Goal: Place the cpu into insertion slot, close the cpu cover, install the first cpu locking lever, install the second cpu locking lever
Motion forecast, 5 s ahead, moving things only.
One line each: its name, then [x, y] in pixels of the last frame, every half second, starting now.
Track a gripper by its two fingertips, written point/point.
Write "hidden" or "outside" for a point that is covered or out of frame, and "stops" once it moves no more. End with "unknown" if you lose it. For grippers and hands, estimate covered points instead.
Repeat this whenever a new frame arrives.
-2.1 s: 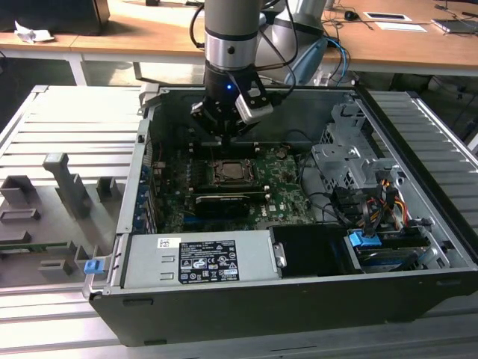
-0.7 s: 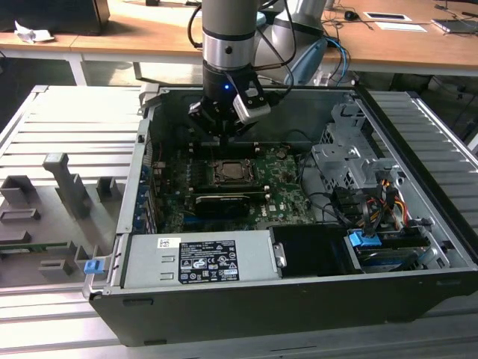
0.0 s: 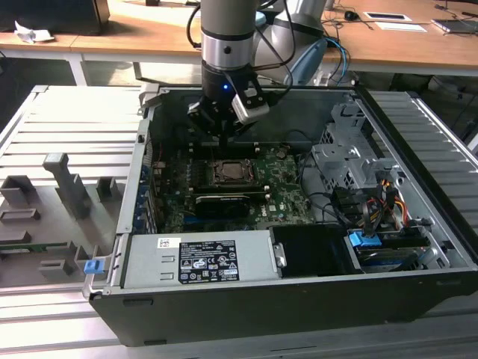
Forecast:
gripper: [223, 152]/[223, 152] [221, 151]/[220, 151] [217, 151]/[216, 151] [216, 151]/[216, 151] [216, 151]/[216, 151] [216, 151]/[215, 151] [207, 151]/[207, 151] [205, 148]/[205, 148] [204, 146]/[204, 146] stops

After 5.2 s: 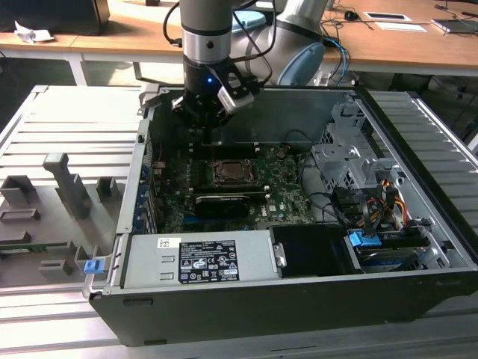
metal cpu locking lever: [213, 153] [221, 153] [229, 154] stops
gripper: [208, 143]/[208, 143] [211, 143]/[211, 143] [215, 144]/[214, 144] [219, 145]/[218, 145] [222, 144]/[222, 144] [223, 146]/[223, 146] [225, 148]/[225, 148] [227, 150]/[227, 150] [229, 151]/[229, 151] stops

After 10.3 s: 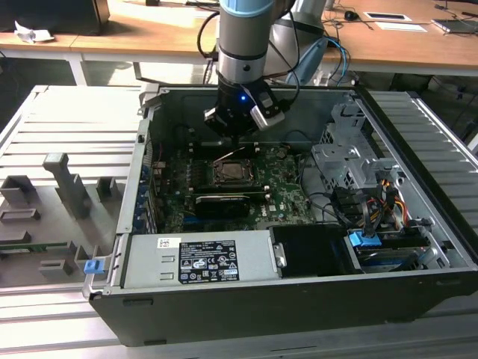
gripper: [234, 149]/[234, 149] [234, 149]/[234, 149] [234, 149]/[234, 149] [235, 151]/[235, 151] [237, 153]/[237, 153] stops

